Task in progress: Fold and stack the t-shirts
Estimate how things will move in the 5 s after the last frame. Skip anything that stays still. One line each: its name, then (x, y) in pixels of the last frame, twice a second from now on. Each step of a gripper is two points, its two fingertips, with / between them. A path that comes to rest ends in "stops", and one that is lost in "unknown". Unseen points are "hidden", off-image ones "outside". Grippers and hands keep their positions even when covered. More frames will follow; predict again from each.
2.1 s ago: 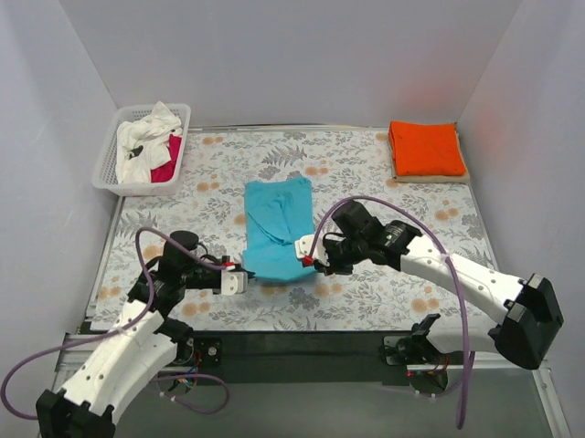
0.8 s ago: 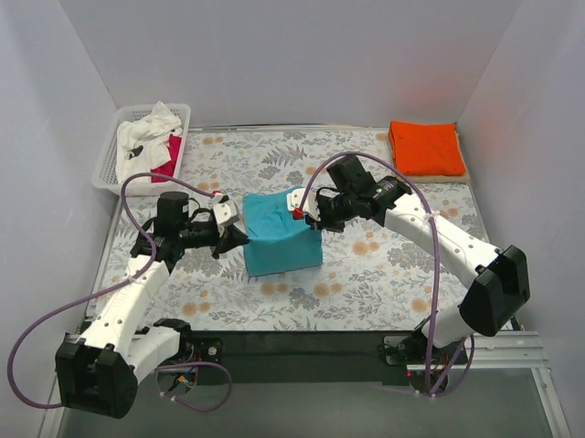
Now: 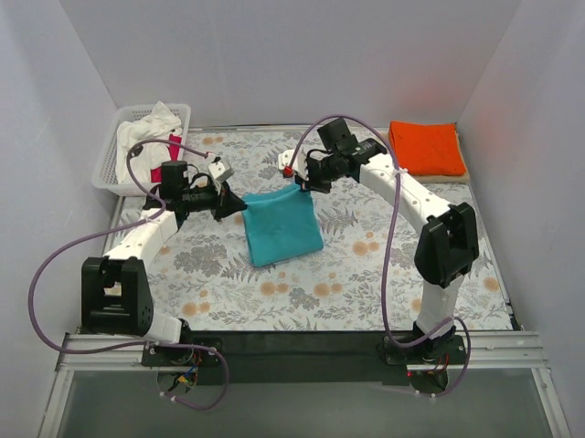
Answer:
teal t-shirt: (282, 225) (282, 220) (279, 214) stops
robot's left gripper: (247, 204)/(248, 206) (245, 201)/(247, 202) (240, 186)/(246, 189) (247, 179)/(251, 179) (259, 195)/(262, 193) (258, 188)/(262, 185) (268, 226)/(271, 223) (252, 221)/(256, 217) (290, 214)/(297, 224) (300, 232)/(303, 241) (306, 229)/(308, 232)
robot's right gripper: (301, 191)/(301, 189) (300, 186)/(300, 184) (300, 185)/(302, 164) (294, 164)/(298, 157) (285, 192)/(289, 191) (292, 185)/(297, 183) (286, 220)/(289, 220) (296, 218)/(301, 217) (329, 196)/(343, 198) (333, 200)/(348, 206) (327, 201)/(341, 212)

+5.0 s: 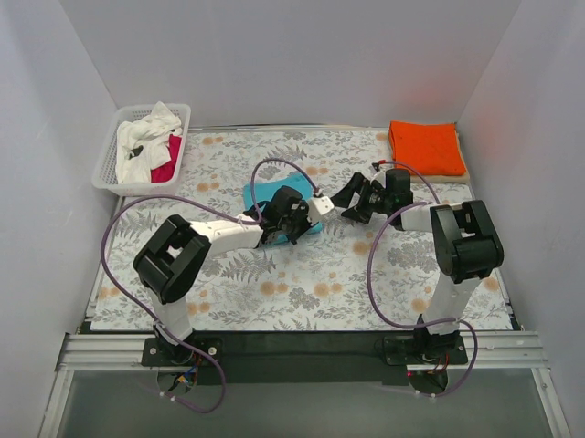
teal t-shirt: (282, 210) (286, 208) (287, 209) (297, 202) (320, 183) (355, 164) (379, 149) (390, 139) (399, 128) (408, 125) (422, 130)
robot's left gripper: (306, 229)/(308, 231) (311, 214)/(313, 216) (313, 217)/(314, 219) (313, 218)/(316, 221) (284, 192)/(294, 199) (270, 207)/(286, 217) stops
robot's right gripper: (327, 201)/(341, 212) (311, 199)/(324, 213) (300, 193)/(310, 205) (304, 198)/(305, 199) (324, 171)/(325, 171) (375, 140)/(376, 140) (389, 126)/(391, 125) (399, 115)/(401, 114) (402, 109)/(403, 108) (415, 104)/(417, 103) (434, 109)/(436, 108)

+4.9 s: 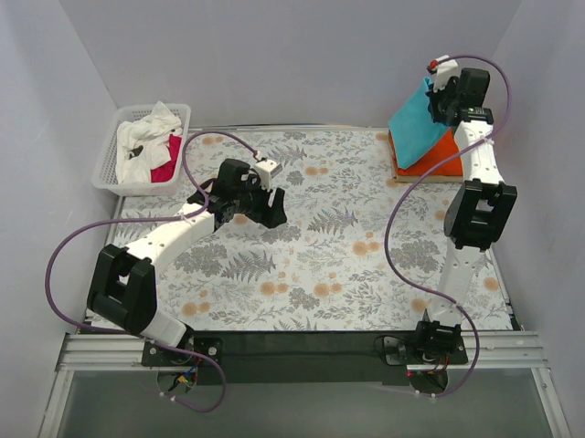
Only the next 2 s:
teal t-shirt: (420, 127) (430, 144) (431, 144) stops
robot's left gripper: (271, 210)/(287, 219) (273, 209)/(289, 218) (273, 211)/(288, 220) (272, 210)/(287, 218) (262, 205)/(278, 209)
robot's right gripper: (430, 107)/(432, 107) (439, 130)/(441, 130) (432, 138)/(453, 129) (460, 102)/(474, 98) (441, 150)/(450, 149)

